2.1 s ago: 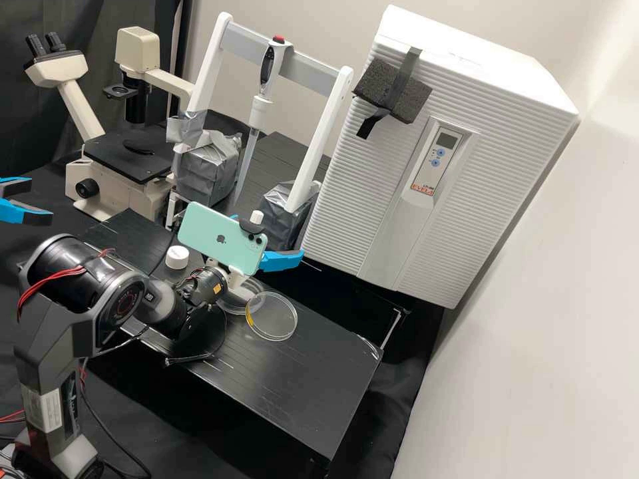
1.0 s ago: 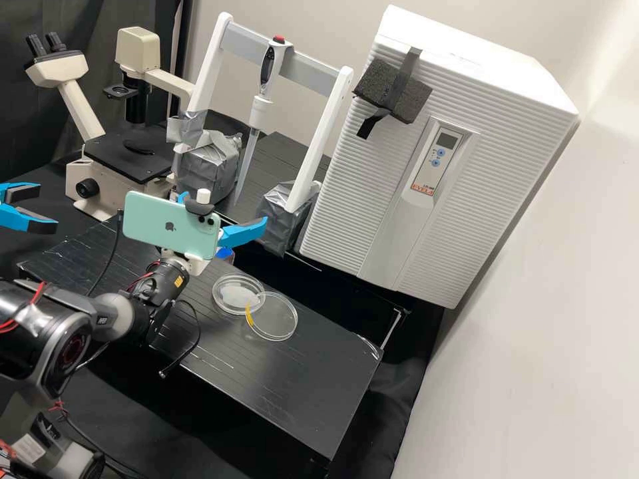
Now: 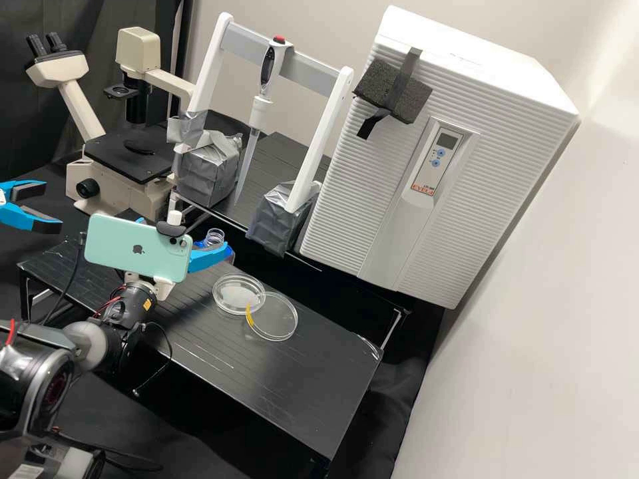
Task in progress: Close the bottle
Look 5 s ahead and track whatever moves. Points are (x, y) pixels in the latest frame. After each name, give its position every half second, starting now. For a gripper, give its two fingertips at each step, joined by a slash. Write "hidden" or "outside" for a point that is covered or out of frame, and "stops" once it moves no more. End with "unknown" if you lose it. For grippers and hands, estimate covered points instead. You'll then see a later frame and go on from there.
white bottle cap: hidden hidden (177, 256) (177, 256) (177, 256) (177, 256) (177, 256) (175, 255) (182, 246) (189, 235) (199, 223)
robot's left gripper: (54, 224)/(40, 186) (55, 221)/(41, 184) (61, 222)/(50, 183) (62, 220)/(50, 181) (63, 217)/(51, 177) (63, 217)/(51, 177) (62, 218)/(48, 179) (62, 217)/(46, 179) stops
robot's right gripper: (227, 248)/(134, 221) (215, 256)/(122, 231) (183, 250)/(159, 244) (184, 251)/(160, 244) (180, 253)/(155, 246) (180, 253)/(155, 245) (192, 245)/(167, 237) (208, 219)/(185, 211) (220, 224)/(198, 216) stops

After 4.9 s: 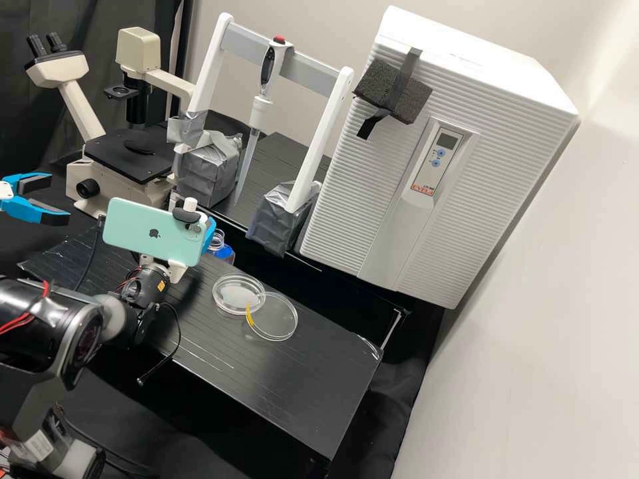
white bottle cap: (198, 223) (210, 224) (211, 226) (211, 228) (212, 229) stops
robot's right gripper: (208, 219)/(184, 212) (220, 224)/(198, 216) (221, 223)/(199, 216) (223, 226)/(200, 218) (227, 229)/(205, 221) (225, 228)/(202, 220) (224, 228)/(202, 220) (227, 225)/(204, 217) (226, 226)/(204, 218) (217, 226)/(195, 218) (225, 231)/(202, 223)

